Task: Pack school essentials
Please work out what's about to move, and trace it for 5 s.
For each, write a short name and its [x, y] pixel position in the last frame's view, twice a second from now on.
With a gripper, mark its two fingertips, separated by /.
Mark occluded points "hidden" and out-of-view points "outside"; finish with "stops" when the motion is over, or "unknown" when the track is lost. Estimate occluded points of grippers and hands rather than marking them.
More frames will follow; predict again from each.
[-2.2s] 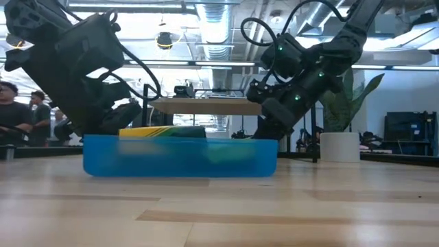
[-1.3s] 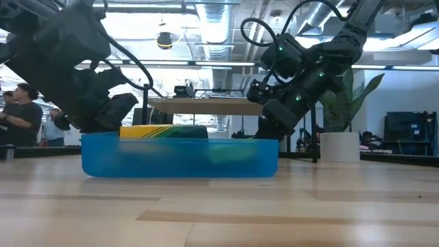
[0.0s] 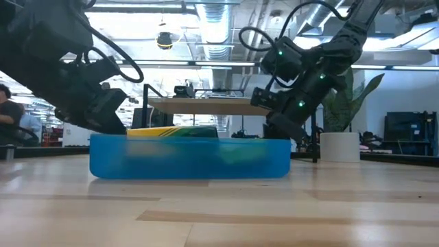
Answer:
translucent blue pencil case: [190, 157] [192, 157] [199, 157] [201, 158] [204, 158] [207, 158] [210, 158] [221, 158] [232, 157] [242, 161] [252, 167]
yellow and green crayon box: [172, 141] [174, 141] [180, 141] [183, 142] [185, 142] [187, 142] [189, 142] [204, 142] [220, 142] [229, 141] [236, 141]
green sticky note pad: [242, 152] [244, 152] [249, 152] [251, 152] [254, 152] [258, 152] [262, 152] [276, 152] [289, 152] [306, 153] [325, 154]
robot's left gripper: [129, 135]/[129, 135] [114, 164]/[114, 164] [122, 163]/[122, 163] [126, 161]/[126, 161] [127, 158]/[127, 158] [140, 155]/[140, 155] [141, 152]/[141, 152] [149, 145]/[149, 145] [153, 142]/[153, 142] [152, 136]/[152, 136] [155, 117]/[155, 117]
robot's right gripper: [254, 158]/[254, 158] [253, 155]/[253, 155] [249, 158]/[249, 158] [244, 160]/[244, 160] [245, 153]/[245, 153] [249, 163]/[249, 163] [248, 157]/[248, 157] [243, 149]/[243, 149] [246, 144]/[246, 144] [246, 127]/[246, 127] [242, 118]/[241, 118]

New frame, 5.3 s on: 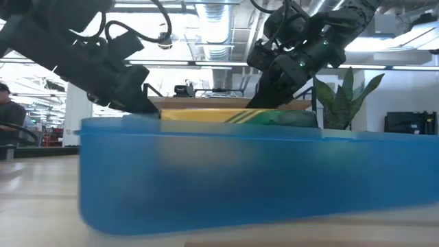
translucent blue pencil case: [257, 172] [236, 168] [219, 158] [219, 137] [219, 137] [219, 137] [219, 147] [219, 140] [219, 126] stops
yellow and green crayon box: [239, 140] [226, 137] [206, 129] [175, 113] [175, 113] [175, 113] [175, 121] [156, 121] [132, 112] [124, 110] [123, 110]
green sticky note pad: [336, 154] [363, 152] [392, 150] [417, 148] [419, 148] [417, 148] [407, 153] [409, 157] [406, 158] [405, 155] [405, 154]
robot's left gripper: [158, 115]/[158, 115] [160, 85]/[160, 85] [154, 86]/[154, 86] [163, 68]/[163, 68] [112, 103]/[112, 103] [75, 178]/[75, 178] [120, 179]/[120, 179] [152, 162]/[152, 162] [156, 155]/[156, 155] [170, 112]/[172, 109] [177, 124]/[178, 118]
robot's right gripper: [241, 117]/[241, 117] [243, 104]/[243, 104] [256, 68]/[256, 69] [288, 33]/[287, 34] [319, 135]/[319, 135] [328, 163]/[327, 163] [303, 180]/[303, 180] [283, 161]/[283, 161] [282, 147]/[281, 148] stops

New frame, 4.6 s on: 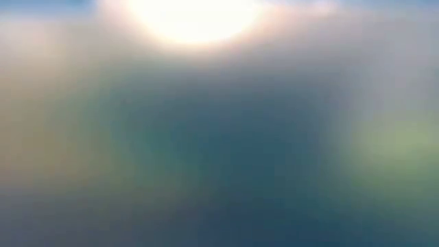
translucent blue pencil case: [219, 123] [219, 123] [219, 140] [219, 156] [274, 169] [291, 161] [285, 147] [282, 138] [281, 134] [283, 132] [284, 132]
yellow and green crayon box: [123, 110] [123, 110] [116, 118] [108, 125] [233, 138] [267, 142] [264, 142] [264, 142] [267, 142] [268, 141] [262, 141]
green sticky note pad: [405, 154] [405, 154] [364, 164] [324, 173] [348, 160] [344, 154] [336, 153] [335, 153] [337, 153] [338, 153] [342, 154]
robot's left gripper: [172, 112]/[174, 107] [176, 137]/[178, 132] [177, 156]/[178, 153] [183, 153]/[183, 153] [196, 136]/[196, 136] [201, 116]/[201, 116] [213, 88]/[213, 88] [217, 68]/[217, 68] [213, 56]/[213, 56] [222, 47]/[222, 47] [222, 49]/[222, 49]
robot's right gripper: [281, 147]/[281, 148] [282, 148]/[281, 148] [282, 147]/[282, 148] [281, 147]/[280, 148] [289, 110]/[289, 111] [301, 85]/[301, 86] [301, 83]/[301, 84] [318, 26]/[317, 27] [309, 23]/[309, 24] [275, 45]/[275, 45] [261, 68]/[260, 68]

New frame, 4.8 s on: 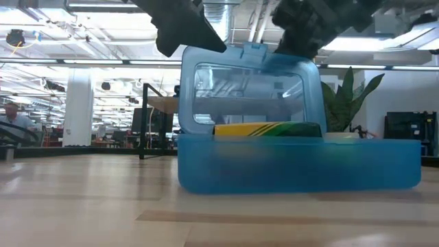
translucent blue pencil case: [284, 132] [285, 132] [286, 129] [288, 127] [280, 124] [273, 121] [271, 117] [271, 118] [271, 119] [272, 144] [265, 153]
yellow and green crayon box: [268, 141] [253, 141] [240, 140] [226, 139] [220, 138] [213, 136] [212, 136] [212, 136] [212, 136] [212, 136] [208, 140]
green sticky note pad: [339, 153] [346, 155] [349, 152] [351, 149] [342, 151] [332, 153] [331, 154] [331, 154] [331, 154] [331, 154] [321, 158]
robot's left gripper: [223, 48]/[223, 48] [221, 51]/[221, 51] [221, 45]/[224, 51] [224, 10]/[231, 14] [222, 42]/[229, 46] [221, 47]/[226, 41] [214, 50]/[208, 12] [218, 42]/outside [207, 45]/outside [228, 92]/[224, 47] [215, 124]/[217, 99]
robot's right gripper: [262, 64]/[262, 65] [265, 61]/[265, 62] [272, 52]/[271, 52] [283, 35]/[283, 35] [278, 46]/[277, 47] [268, 81]/[268, 82] [270, 79]/[269, 79] [273, 76]/[273, 76] [285, 55]/[284, 55] [293, 21]/[292, 21] [303, 83]/[302, 84]

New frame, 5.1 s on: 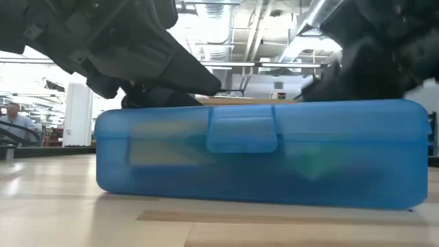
translucent blue pencil case: [263, 154] [257, 156] [256, 154] stops
yellow and green crayon box: [207, 141] [204, 143] [212, 144] [219, 145] stops
green sticky note pad: [319, 158] [302, 158] stops
robot's left gripper: [212, 126]/[215, 102] [207, 134]/[212, 129] [218, 130]/[224, 128] [234, 68]/[240, 59] [248, 7]/[248, 6] outside [147, 11]/[147, 11] [116, 6]/[116, 6] [112, 20]/[112, 20] [114, 50]/[114, 50] [108, 47]/[108, 47]
robot's right gripper: [300, 99]/[300, 99] [286, 153]/[286, 153] [281, 126]/[280, 126] [284, 68]/[284, 69] [303, 35]/[302, 35] [331, 22]/[331, 22] [353, 9]/[353, 9] [351, 9]/[351, 9] [342, 35]/[342, 35] [339, 55]/[338, 55] [336, 74]/[335, 75]

